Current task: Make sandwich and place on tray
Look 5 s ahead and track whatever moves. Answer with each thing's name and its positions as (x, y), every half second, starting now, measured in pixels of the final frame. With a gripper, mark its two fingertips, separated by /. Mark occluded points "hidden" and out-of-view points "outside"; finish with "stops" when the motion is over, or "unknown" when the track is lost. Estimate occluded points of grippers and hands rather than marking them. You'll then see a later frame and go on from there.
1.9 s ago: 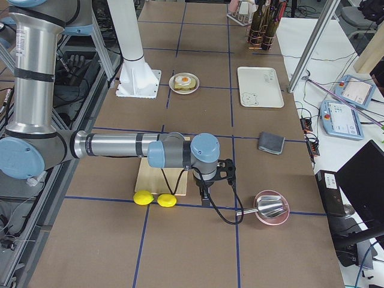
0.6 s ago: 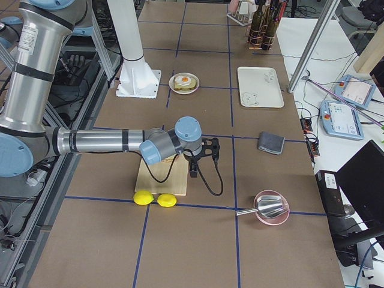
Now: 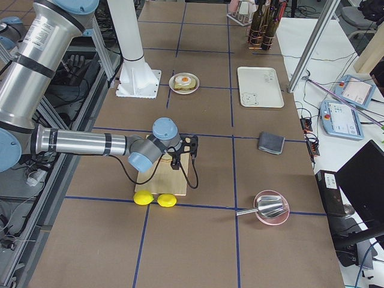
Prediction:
plain bread slice: (167, 152) (167, 152) (167, 152) (167, 152) (167, 152) (167, 151) (167, 147) (167, 142) hidden hidden hidden
robot's right gripper: (181, 149)/(179, 166) (177, 146)/(175, 161) (173, 148)/(172, 161) (171, 152)/(169, 162) (169, 152)/(168, 162) (168, 155)/(168, 159) (166, 156)/(166, 156) (168, 145)/(168, 146) (177, 128)/(177, 129) (189, 111)/(189, 111) (199, 85)/(199, 86)

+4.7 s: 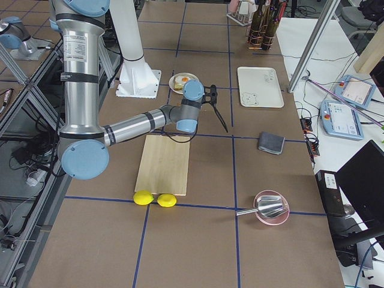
plain bread slice: hidden hidden (185, 70) (185, 72) (185, 76) stops
robot's left gripper: outside outside outside outside outside outside outside outside outside/(217, 1) (217, 19)/(212, 20) (201, 40)/(197, 41)
robot's right gripper: (195, 101)/(195, 101) (199, 76)/(199, 76) (191, 65)/(191, 66) (187, 72)/(187, 72) (188, 80)/(188, 80) (190, 81)/(190, 87) (201, 83)/(201, 96) (217, 106)/(220, 120) (229, 150)/(236, 166) (228, 176)/(233, 196) (223, 185)/(227, 206)

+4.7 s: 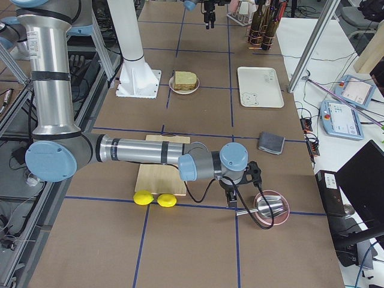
plain bread slice: (185, 79) (185, 79) (185, 79) (185, 79) (185, 79) (185, 80) (185, 80) (186, 80) (194, 77) (218, 71) (241, 69)
round white plate: (184, 84) (184, 84) (184, 84) (184, 84) (184, 84) (184, 85) (184, 85) (185, 85) (192, 81) (215, 75) (237, 73)
bread slice with fried egg: (185, 83) (185, 83) (185, 83) (185, 83) (185, 84) (185, 84) (185, 84) (186, 84) (193, 80) (215, 75) (237, 72)
robot's left gripper: (212, 29)/(207, 29) (193, 48)/(190, 49) (187, 61)/(186, 64) (187, 71)/(187, 74) (186, 74)/(186, 76) (186, 74)/(186, 75) (186, 75)/(186, 76) (186, 75)/(186, 76) (189, 73)/(189, 73) (212, 62)/(212, 62) (240, 62)/(240, 62)
robot's right gripper: (225, 181)/(229, 201) (223, 187)/(226, 208) (221, 188)/(225, 209) (221, 187)/(225, 208) (222, 187)/(225, 208) (222, 186)/(226, 207) (222, 186)/(226, 207) (222, 186)/(226, 207) (222, 187)/(226, 208) (221, 188)/(225, 209) (219, 189)/(223, 210)

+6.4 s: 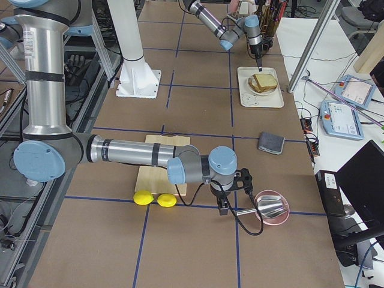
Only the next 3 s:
robot's left gripper: (259, 66)/(260, 71) (253, 49)/(252, 54) (238, 27)/(235, 32) outside/(229, 5) outside outside outside

